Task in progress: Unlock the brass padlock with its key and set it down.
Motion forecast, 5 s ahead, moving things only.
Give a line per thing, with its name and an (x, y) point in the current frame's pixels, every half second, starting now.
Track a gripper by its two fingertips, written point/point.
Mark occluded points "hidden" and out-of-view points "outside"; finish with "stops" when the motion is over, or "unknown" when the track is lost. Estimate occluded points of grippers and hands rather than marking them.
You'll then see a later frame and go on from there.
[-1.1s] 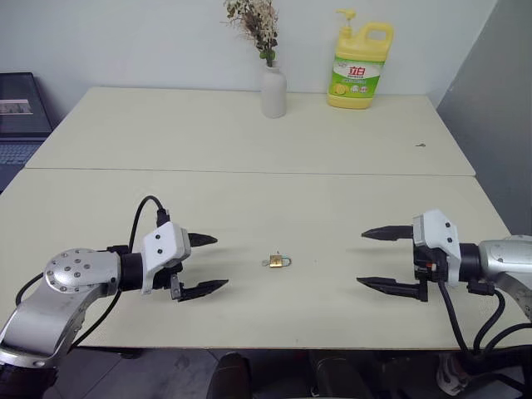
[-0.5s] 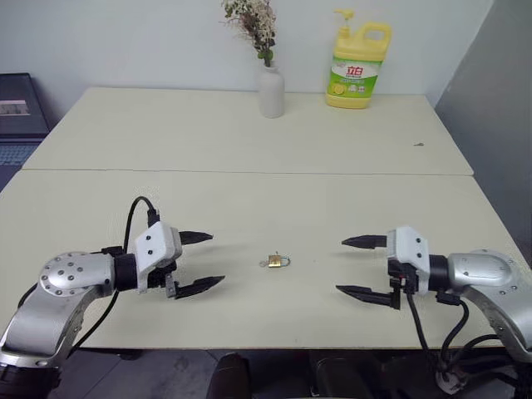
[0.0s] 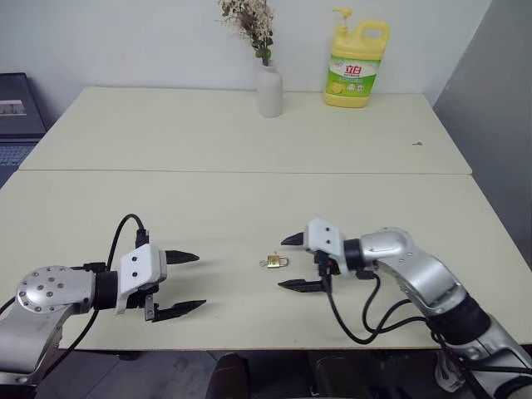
brass padlock: (277, 261) (276, 261) (286, 254) (311, 235) (336, 208) (321, 213) (315, 216) stops
small silver key: (263, 263) (263, 263) (272, 255) (297, 235) (321, 205) (306, 211) (300, 215) stops
left gripper: (199, 258)/(207, 301) (200, 257)/(208, 300) (210, 247)/(219, 289) (231, 226)/(244, 263) (273, 195)/(285, 229) (297, 195)/(304, 224) (301, 204)/(304, 218) (302, 213)/(303, 216) (303, 211)/(304, 214) (303, 208)/(305, 215) (299, 194)/(307, 224)
right gripper: (280, 243)/(278, 283) (273, 246)/(269, 281) (279, 242)/(276, 268) (303, 229)/(302, 239) (329, 199)/(326, 211) (314, 204)/(312, 216) (308, 206)/(306, 219) stops

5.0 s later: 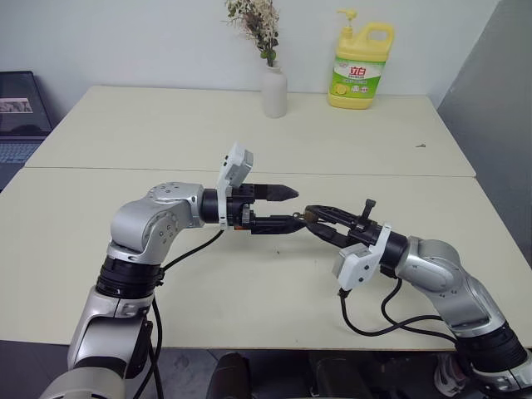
brass padlock: (314, 217) (312, 218) (311, 217) (311, 215) (307, 212) (306, 219) (305, 227) (305, 231) (301, 231) (295, 242) (292, 249)
left gripper: (299, 194)/(307, 224) (304, 196)/(311, 227) (312, 215)/(313, 221) (311, 213)/(313, 219) (307, 211)/(309, 216) (306, 217)/(307, 223) (306, 224)/(307, 231) (305, 227)/(306, 234) (301, 226)/(303, 233) (296, 240)/(297, 245) (291, 244)/(294, 252)
right gripper: (306, 207)/(303, 221) (303, 209)/(301, 224) (302, 207)/(300, 226) (308, 205)/(304, 230) (326, 218)/(323, 237) (316, 221)/(316, 224) (314, 224)/(314, 228) (315, 234)/(315, 237) (327, 243)/(325, 256) (330, 225)/(323, 274) (330, 237)/(325, 283)

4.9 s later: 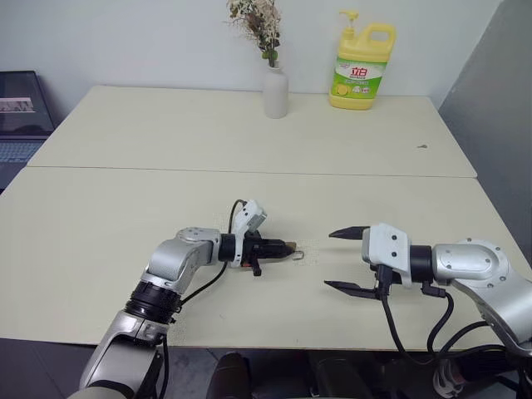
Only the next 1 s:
left gripper: (293, 247)/(294, 252) (282, 234)/(293, 254) (232, 230)/(240, 262)
right gripper: (328, 235)/(323, 281) (337, 246)/(332, 291) (347, 239)/(339, 282)

